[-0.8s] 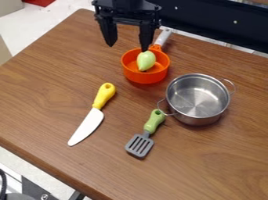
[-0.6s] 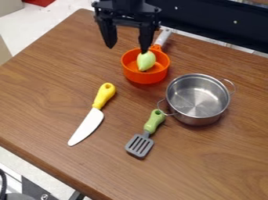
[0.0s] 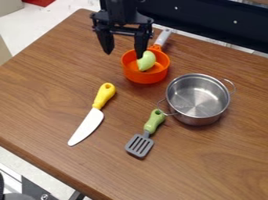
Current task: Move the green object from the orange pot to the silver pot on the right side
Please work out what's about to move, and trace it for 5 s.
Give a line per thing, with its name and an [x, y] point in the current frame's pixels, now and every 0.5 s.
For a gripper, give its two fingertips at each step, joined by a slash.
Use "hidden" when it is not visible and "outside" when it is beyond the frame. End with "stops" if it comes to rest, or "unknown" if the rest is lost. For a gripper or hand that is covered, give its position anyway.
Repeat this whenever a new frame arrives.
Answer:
light green toy vegetable: [146, 61] [146, 61] [146, 61] [146, 61] [146, 61] [147, 61] [147, 55] [146, 42] [161, 42] [189, 64] [206, 88]
black robot gripper: [108, 54]/[139, 59] [120, 49]/[151, 53] [125, 54]/[155, 58] [130, 59]/[159, 64] [132, 62]/[159, 68] [134, 66]/[157, 70] [134, 63]/[156, 67] [134, 52]/[158, 54] [146, 51]/[173, 54] [172, 71]/[200, 78] [190, 96]/[218, 104]

